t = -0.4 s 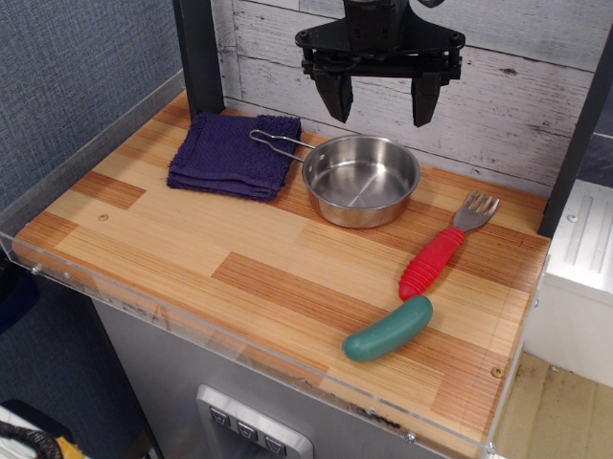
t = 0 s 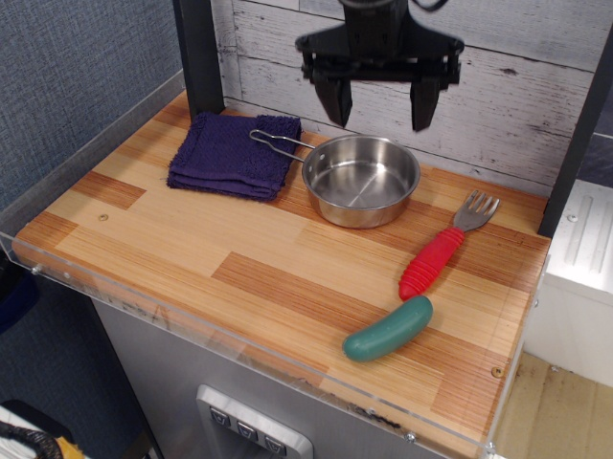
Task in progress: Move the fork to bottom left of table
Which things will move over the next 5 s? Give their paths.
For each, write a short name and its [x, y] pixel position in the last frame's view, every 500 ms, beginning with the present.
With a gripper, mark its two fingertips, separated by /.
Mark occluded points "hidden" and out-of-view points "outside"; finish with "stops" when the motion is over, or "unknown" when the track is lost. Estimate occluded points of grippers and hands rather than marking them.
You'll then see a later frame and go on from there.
fork with red handle: [446, 244] [446, 244] [446, 244] [446, 244] [446, 244] [428, 236] [448, 214] [467, 192] [404, 141] [279, 125] [217, 157]
black robot gripper: [341, 126]/[420, 131] [366, 171]/[443, 184] [392, 215]/[466, 238] [409, 251]/[482, 280] [399, 252]/[453, 274] [407, 247]/[443, 263] [426, 227]/[464, 241] [444, 207]/[485, 219] [382, 162]/[425, 164] [261, 152]/[304, 142] [207, 184]/[245, 168]

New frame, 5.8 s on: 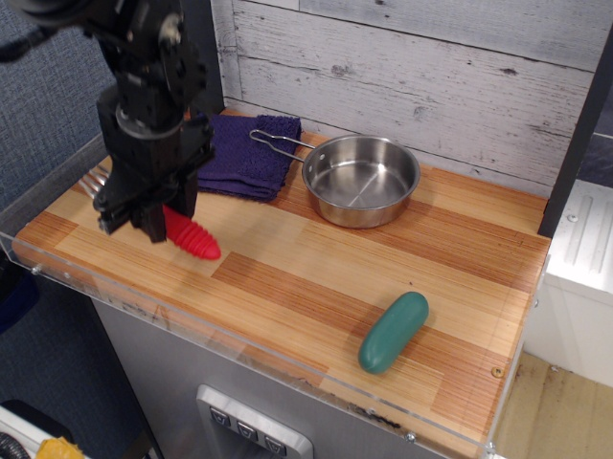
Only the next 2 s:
fork with red handle: [156, 217] [161, 227] [165, 232] stops
black robot gripper: [158, 242]/[186, 218] [158, 251]/[189, 228] [156, 264]/[201, 230] [164, 218]/[214, 183] [171, 172]/[227, 135]

